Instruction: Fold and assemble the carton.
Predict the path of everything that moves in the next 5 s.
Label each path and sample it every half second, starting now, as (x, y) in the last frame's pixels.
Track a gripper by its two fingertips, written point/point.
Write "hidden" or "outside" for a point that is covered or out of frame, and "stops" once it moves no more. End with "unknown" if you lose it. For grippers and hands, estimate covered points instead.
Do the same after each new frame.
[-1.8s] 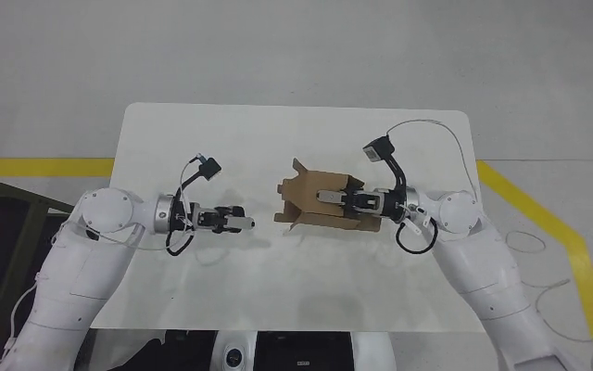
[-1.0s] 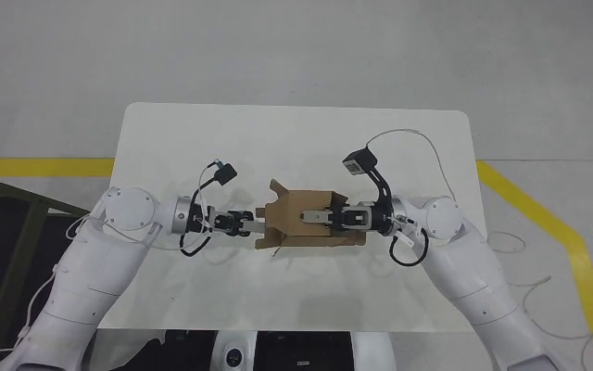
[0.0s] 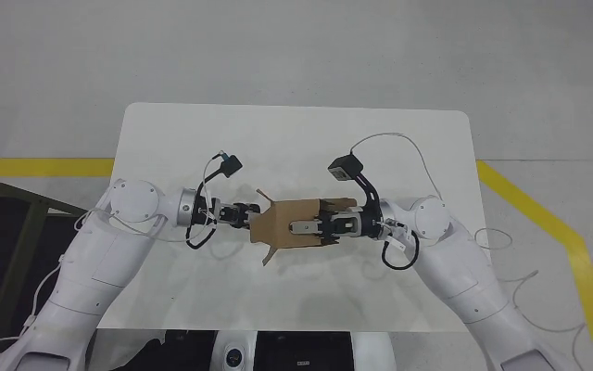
brown cardboard carton: (299, 224) (302, 210) (305, 199) (303, 205) (299, 215) (296, 225) (291, 237) (293, 223) (288, 227) (300, 219) (310, 213)
robot's left gripper: (259, 218)/(271, 219) (256, 218)/(269, 220) (262, 231)/(275, 236) (257, 221)/(270, 223) (262, 224)/(274, 228) (244, 215)/(258, 215) (235, 210)/(249, 210) (247, 216)/(260, 218) (250, 215)/(263, 216) (244, 214)/(256, 214) (242, 211)/(256, 214)
robot's right gripper: (290, 228)/(290, 228) (290, 215)/(290, 215) (296, 197)/(296, 197) (290, 212)/(289, 212) (279, 220)/(279, 220) (286, 231)/(286, 231) (281, 243)/(281, 243) (283, 227)/(283, 227) (276, 232)/(276, 232) (291, 215)/(291, 215) (298, 216)/(298, 216)

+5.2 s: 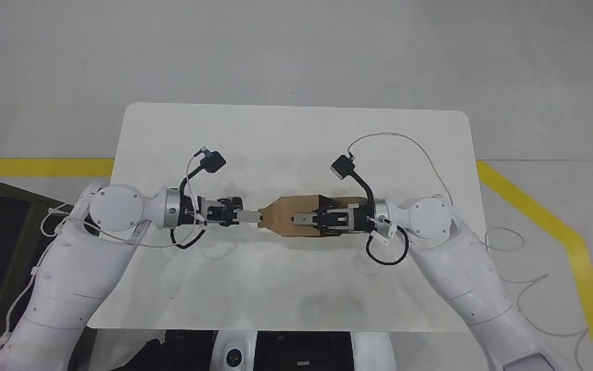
brown cardboard carton: (305, 217) (305, 216) (301, 218) (295, 220) (291, 222) (290, 223) (290, 223) (291, 222) (295, 218) stops
robot's left gripper: (241, 210)/(261, 217) (233, 210)/(254, 215) (236, 213)/(257, 219) (240, 214)/(259, 219) (244, 214)/(263, 219) (248, 212)/(265, 217) (251, 212)/(268, 217) (254, 213)/(271, 218) (254, 215)/(269, 221) (255, 217)/(266, 221) (261, 214)/(270, 216)
robot's right gripper: (291, 219)/(291, 219) (290, 218)/(291, 218) (286, 221)/(286, 221) (277, 224)/(277, 224) (273, 226)/(273, 226) (272, 226)/(271, 226) (272, 225)/(272, 225) (272, 225)/(272, 225) (276, 221)/(276, 221) stops

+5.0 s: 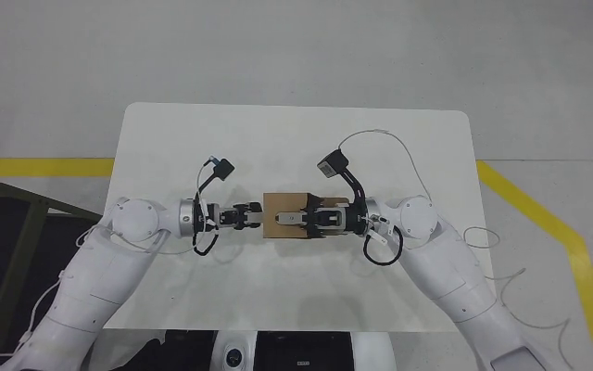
brown cardboard carton: (295, 216) (296, 217) (299, 219) (297, 223) (293, 226) (291, 226) (293, 224) (294, 222) (294, 222) (297, 225) (299, 234)
robot's left gripper: (261, 214)/(270, 216) (264, 215)/(273, 217) (255, 214)/(267, 215) (244, 219)/(261, 230) (248, 219)/(268, 225) (255, 218)/(273, 224) (256, 219)/(273, 225) (259, 217)/(272, 220) (264, 217)/(276, 219) (248, 216)/(262, 218) (241, 216)/(262, 228)
robot's right gripper: (276, 219)/(276, 219) (277, 220)/(277, 220) (282, 221)/(282, 221) (279, 226)/(279, 226) (273, 229)/(273, 229) (272, 229)/(272, 229) (280, 220)/(280, 221) (277, 222)/(277, 222) (276, 222)/(276, 222) (281, 227)/(281, 227) (282, 234)/(282, 234)

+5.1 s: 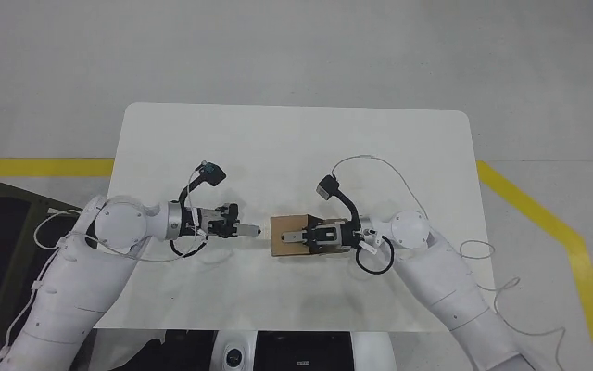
robot's left gripper: (236, 215)/(258, 231) (229, 220)/(249, 261) (245, 219)/(260, 274) (259, 205)/(279, 260) (262, 206)/(281, 262) (262, 196)/(282, 254) (266, 212)/(285, 270) (277, 210)/(296, 266) (278, 207)/(299, 261) (278, 209)/(300, 262) (281, 213)/(303, 267)
robot's right gripper: (282, 238)/(282, 238) (288, 238)/(292, 244) (301, 236)/(302, 244) (328, 229)/(327, 234) (336, 230)/(333, 233) (336, 230)/(333, 233) (336, 230)/(333, 233) (336, 246)/(334, 250) (329, 275)/(330, 275) (326, 260)/(326, 260) (314, 249)/(314, 249)

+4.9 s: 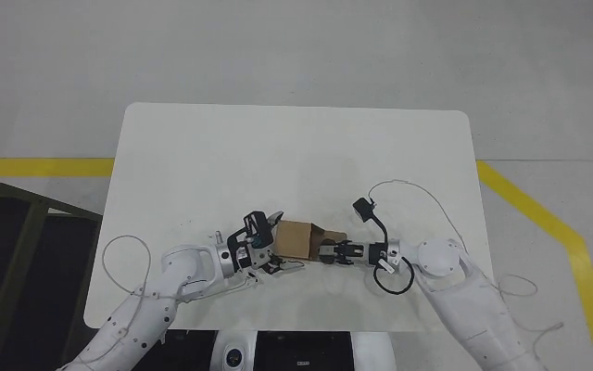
robot's right gripper: (317, 250)/(317, 250) (301, 245)/(301, 246) (320, 242)/(320, 242) (331, 230)/(331, 230) (321, 244)/(321, 244) (312, 250)/(313, 250) (308, 243)/(309, 243) (300, 238)/(300, 238) (302, 230)/(302, 230) (331, 223)/(331, 223) (351, 240)/(357, 242)

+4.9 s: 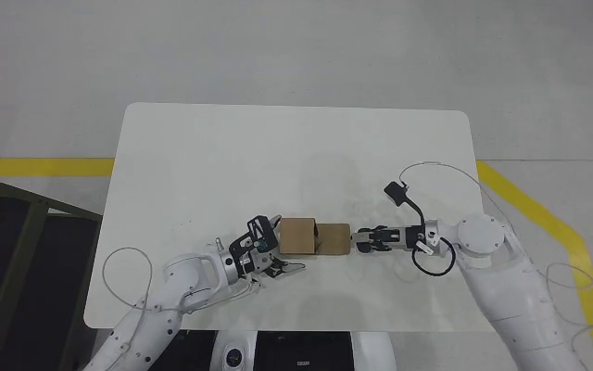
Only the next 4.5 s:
robot's right gripper: (350, 237)/(355, 240) (344, 241)/(351, 243) (337, 239)/(344, 242) (329, 239)/(333, 243) (335, 236)/(342, 242) (346, 251)/(353, 259) (354, 255)/(363, 261) (342, 273)/(350, 280) (334, 255)/(341, 261) (323, 240)/(331, 246)

